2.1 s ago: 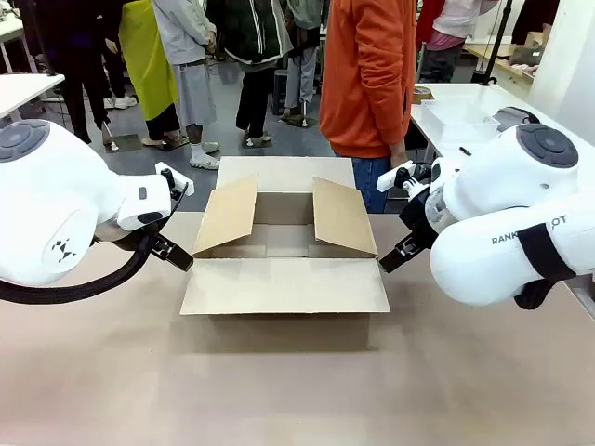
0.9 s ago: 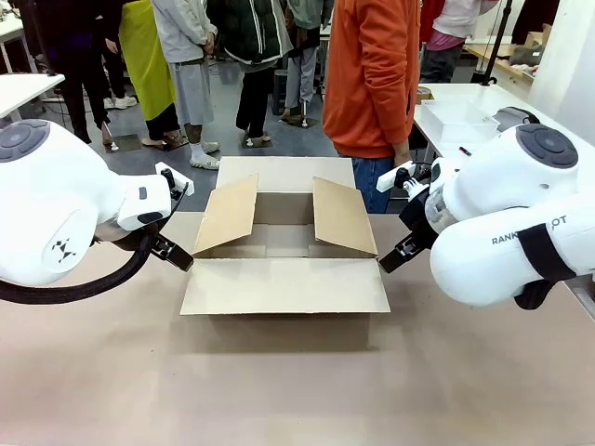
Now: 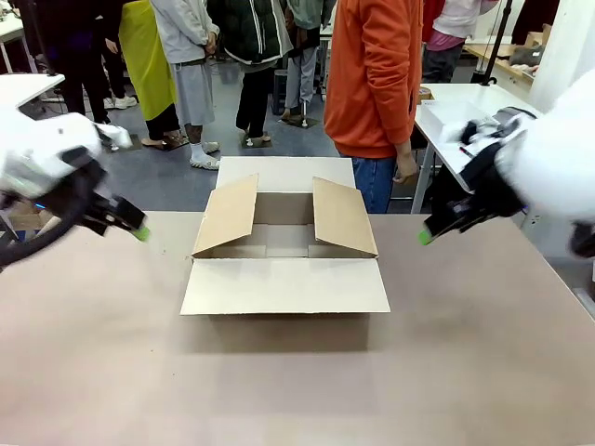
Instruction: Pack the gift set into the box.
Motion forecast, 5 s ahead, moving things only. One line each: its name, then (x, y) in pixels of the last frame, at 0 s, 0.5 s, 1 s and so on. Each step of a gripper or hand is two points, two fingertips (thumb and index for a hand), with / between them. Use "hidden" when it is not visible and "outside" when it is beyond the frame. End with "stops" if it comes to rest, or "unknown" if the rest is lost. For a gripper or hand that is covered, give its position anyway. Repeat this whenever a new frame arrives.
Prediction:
black and white marker pen: (470, 155) (470, 155) (469, 144) (460, 124) hidden hidden hidden hidden hidden hidden hidden
hand on the left: (414, 174)/(400, 183) (438, 154)/(436, 163) (473, 140)/(483, 147) (469, 123)/(476, 125) (464, 118)/(471, 121) (466, 118)/(473, 123) outside outside outside outside (526, 76)/(534, 85)
robot's left gripper: (139, 233)/(100, 228) outside outside outside (11, 177)/(6, 215) (189, 220)/(158, 236) (193, 226)/(161, 240) (230, 200)/(186, 212) (275, 197)/(230, 209) (277, 205)/(232, 215) (275, 216)/(231, 225)
robot's right gripper: (465, 230)/(430, 236) outside outside outside (557, 195)/(544, 154) (382, 204)/(344, 185) (357, 228)/(314, 217) stops

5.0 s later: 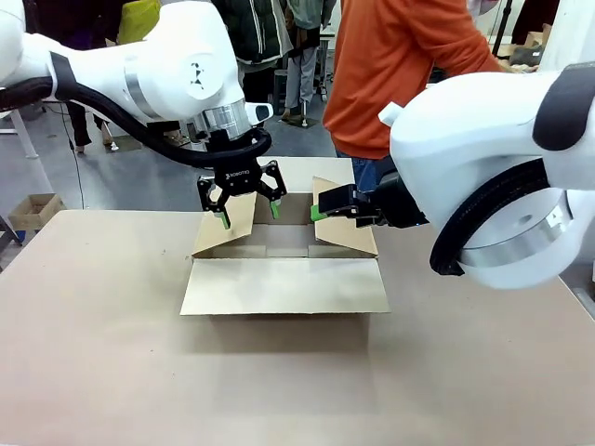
robot's left gripper: (275, 216)/(231, 225) (263, 201)/(220, 203) (263, 210)/(222, 205) (255, 209)/(213, 200) (237, 194)/(194, 184) (202, 188)/(155, 184) (181, 195)/(137, 202) (169, 203)/(130, 218) stops
robot's right gripper: (356, 224)/(314, 213) (356, 224)/(314, 213) (356, 224)/(314, 213) (356, 224)/(314, 213) (356, 224)/(314, 213) (356, 224)/(314, 214) (356, 224)/(314, 214) (356, 224)/(314, 214) (354, 226)/(311, 218) (346, 206)/(301, 211) (363, 212)/(320, 221)

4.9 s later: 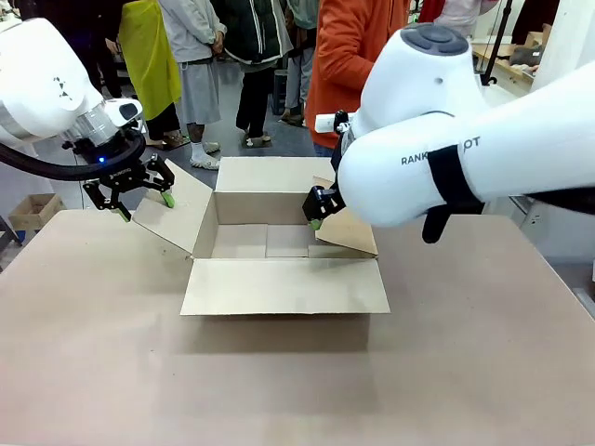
black and white marker pen: hidden hidden hidden hidden hidden hidden hidden hidden (297, 151) (298, 223) (296, 248)
white plastic basket: hidden hidden hidden hidden hidden (403, 118) (377, 116) (330, 102) (290, 130) (280, 210) (282, 231)
gray CAMPUS pencil pouch: hidden hidden hidden hidden hidden (406, 111) (381, 111) (339, 97) (303, 121) (293, 200) (293, 225)
white digital clock: hidden hidden hidden hidden hidden (367, 117) (336, 111) (288, 94) (241, 120) (231, 203) (234, 229)
hand on the left: outside outside outside (385, 97)/(388, 111) (348, 100)/(351, 118) (357, 98)/(361, 119) (327, 92)/(325, 113) (285, 75)/(272, 89) (229, 103)/(218, 113) (229, 176)/(207, 197) (248, 174)/(226, 193)
hand on the right: outside outside outside outside outside outside outside (378, 86)/(380, 104) (357, 109)/(363, 123) (344, 179)/(355, 199) (328, 164)/(348, 191)
robot's right gripper: (361, 216)/(317, 224) (342, 201)/(300, 212) (345, 203)/(305, 218) (364, 192)/(325, 206) (419, 181)/(374, 190) (443, 211)/(399, 203) (443, 204)/(397, 201) stops

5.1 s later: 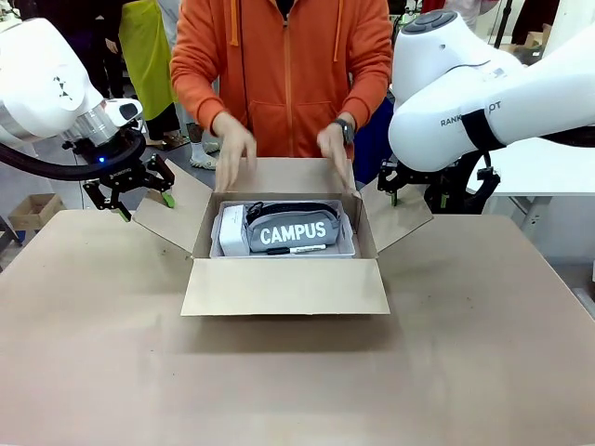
brown cardboard box: (285, 245) (285, 245) (285, 245) (285, 245) (285, 245) (285, 245) (285, 245) (285, 247) (286, 256) (288, 261) (290, 267)
hand on the left: (252, 170)/(231, 188) (233, 174)/(226, 189) (234, 176)/(228, 190) (230, 187)/(224, 202) (221, 190)/(215, 204) (172, 171)/(182, 189) (225, 186)/(225, 201) (218, 181)/(231, 209) (164, 210)/(194, 227) (195, 212)/(197, 234) (225, 214)/(200, 240)
hand on the right: (324, 156)/(346, 185) (349, 171)/(352, 185) (343, 172)/(349, 187) (352, 193)/(361, 205) (356, 195)/(363, 208) (367, 179)/(374, 196) (329, 186)/(327, 210) (340, 193)/(351, 200) (336, 202)/(369, 212) (330, 211)/(357, 219) (325, 220)/(345, 226)
robot's left gripper: (170, 205)/(130, 218) (170, 205)/(130, 218) (119, 116)/(99, 156) outside/(4, 156) outside/(13, 167) outside/(9, 163) stops
robot's right gripper: (443, 204)/(398, 201) (443, 204)/(398, 201) (453, 166)/(411, 146) (540, 181)/(526, 132) (544, 194)/(532, 145) (548, 190)/(536, 141) stops

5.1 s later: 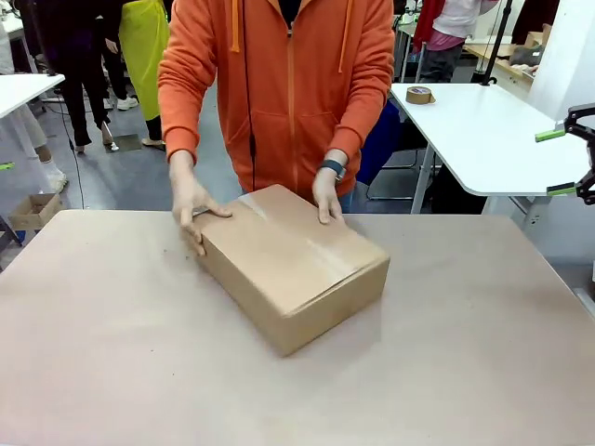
hand on the left: (232, 215)/(201, 242) (242, 209)/(209, 235) (252, 203)/(217, 228) (260, 199)/(224, 223) stops
hand on the right: (324, 222)/(343, 228) (324, 215)/(343, 227) (323, 209)/(344, 226) stops
robot's left gripper: outside/(9, 163) outside/(9, 163) outside/(12, 164) (175, 164)/(174, 202) (197, 182)/(198, 206) (207, 190)/(215, 195) (220, 192)/(227, 166) (223, 209)/(232, 183) (234, 251)/(245, 222) (239, 253)/(249, 224) (239, 252)/(249, 224)
robot's right gripper: (548, 190)/(536, 141) (548, 190)/(536, 141) (545, 191)/(532, 142) (392, 209)/(367, 183) (367, 223)/(347, 214) (335, 189)/(323, 193) (315, 156)/(315, 182) (313, 179)/(315, 205) (314, 217)/(316, 242) (311, 231)/(315, 256) (314, 229)/(318, 254)

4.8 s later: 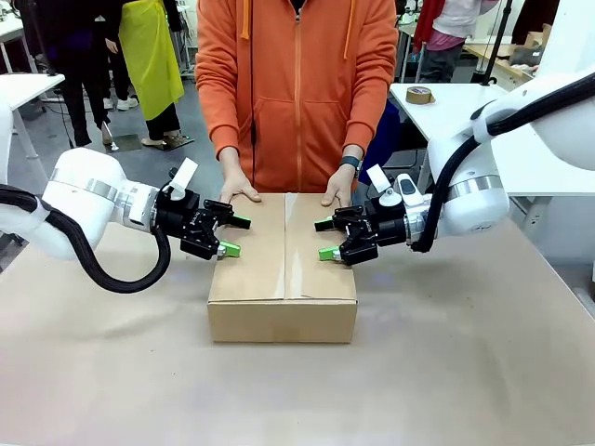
brown packing tape roll: (419, 95) (419, 95) (419, 95) (421, 93) (424, 90) (413, 96) (373, 109) (293, 113) (292, 131) (291, 149) (291, 160)
hand on the left: (260, 200)/(224, 223) (259, 200)/(224, 223) (281, 193)/(269, 203) (319, 180)/(308, 190) (357, 167)/(347, 177) (385, 146)/(378, 158) (380, 120)/(379, 133) (303, 119)/(303, 126) (300, 201)/(298, 209) (296, 283)/(293, 291) (294, 332)/(290, 341)
hand on the right: (324, 204)/(345, 226) (324, 204)/(345, 226) (328, 193)/(337, 202) (366, 150)/(375, 156) (404, 106)/(414, 110) (412, 86)/(426, 89) (368, 98)/(386, 106) (299, 98)/(297, 135) (295, 121)/(299, 149) (290, 144)/(300, 163) (287, 157)/(301, 172)

